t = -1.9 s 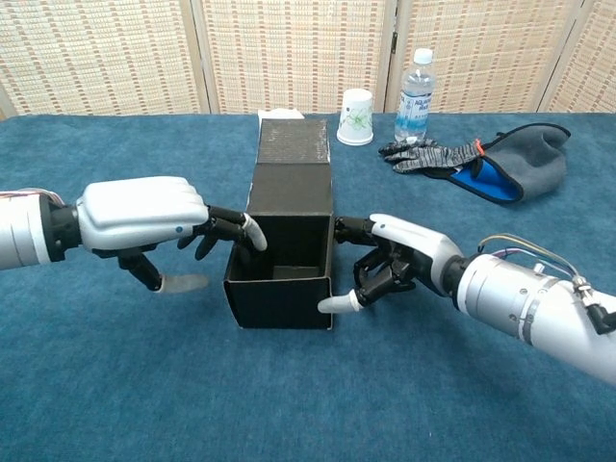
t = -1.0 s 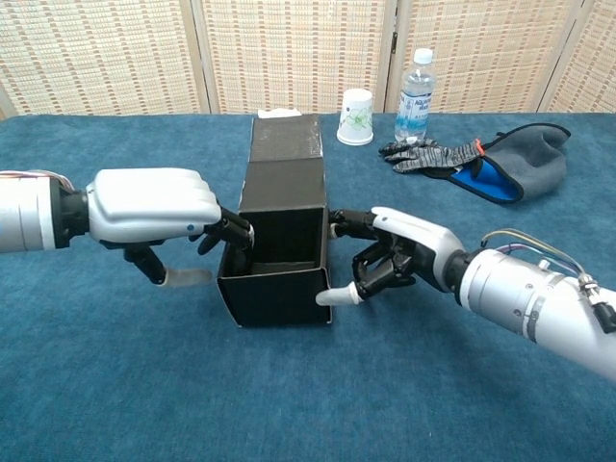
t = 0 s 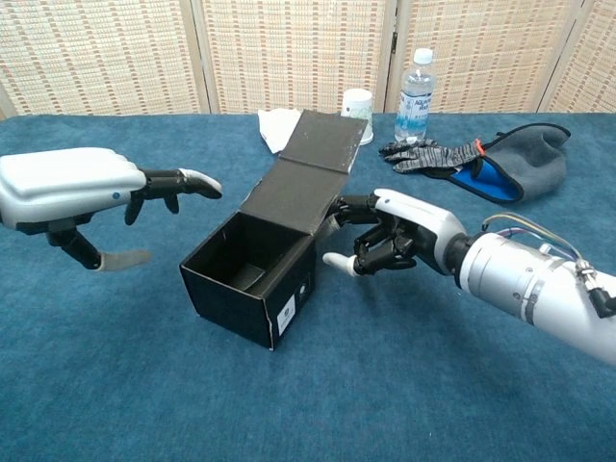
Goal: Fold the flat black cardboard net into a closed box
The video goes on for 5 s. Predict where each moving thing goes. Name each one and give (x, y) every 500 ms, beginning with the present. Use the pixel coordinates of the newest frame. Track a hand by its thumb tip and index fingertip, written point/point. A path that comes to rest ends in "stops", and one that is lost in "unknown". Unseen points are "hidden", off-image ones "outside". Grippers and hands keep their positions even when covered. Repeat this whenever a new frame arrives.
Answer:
black cardboard box: (269, 243) (267, 228) (264, 244) (264, 242) (272, 245) (287, 254) (272, 233) (270, 216) (274, 219) (269, 202) (261, 216)
left robot hand: (150, 255)/(219, 196) (110, 283)/(169, 182) (135, 314)/(178, 213) (186, 305)/(218, 216) (218, 310)/(235, 223) (243, 318)/(252, 234) (234, 300)/(237, 219) (234, 288)/(232, 204) (239, 294)/(239, 211) (236, 294)/(235, 216) (234, 294)/(233, 217)
right robot hand: (324, 258)/(321, 218) (318, 233)/(313, 171) (391, 166)/(381, 102) (446, 105)/(435, 38) (456, 113)/(448, 46) (463, 121)/(458, 56) (444, 159)/(444, 109) (366, 158)/(372, 152) (295, 123)/(294, 126) (282, 93)/(272, 92) (281, 132)/(272, 88)

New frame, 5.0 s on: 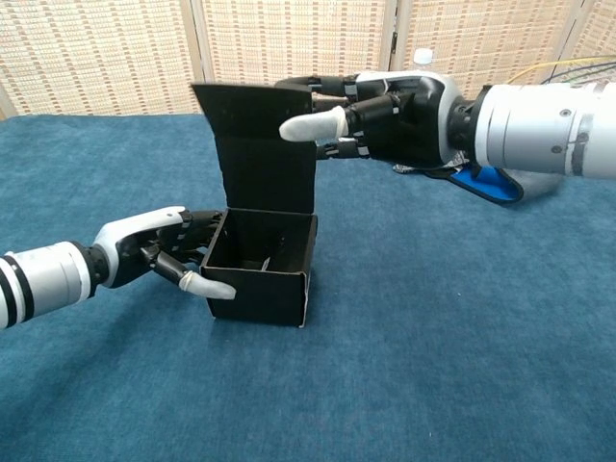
black cardboard box: (261, 216) (257, 255) (257, 258) (255, 270) (250, 275) (255, 275) (258, 277) (258, 271) (257, 267) stops
left robot hand: (234, 294)/(233, 217) (235, 296)/(234, 219) (240, 295)/(233, 216) (233, 293)/(228, 213) (226, 290)/(221, 202) (213, 300)/(218, 206) (191, 291)/(204, 199) (177, 291)/(194, 199) (165, 301)/(188, 205) (156, 303)/(181, 207) (152, 297)/(178, 201)
right robot hand: (281, 132)/(272, 88) (269, 160)/(239, 102) (255, 197)/(232, 124) (250, 243)/(222, 172) (255, 278)/(219, 205) (259, 280)/(222, 207) (265, 283)/(222, 215) (276, 284)/(236, 229) (283, 285)/(245, 236) (282, 284)/(246, 238) (282, 281)/(262, 241)

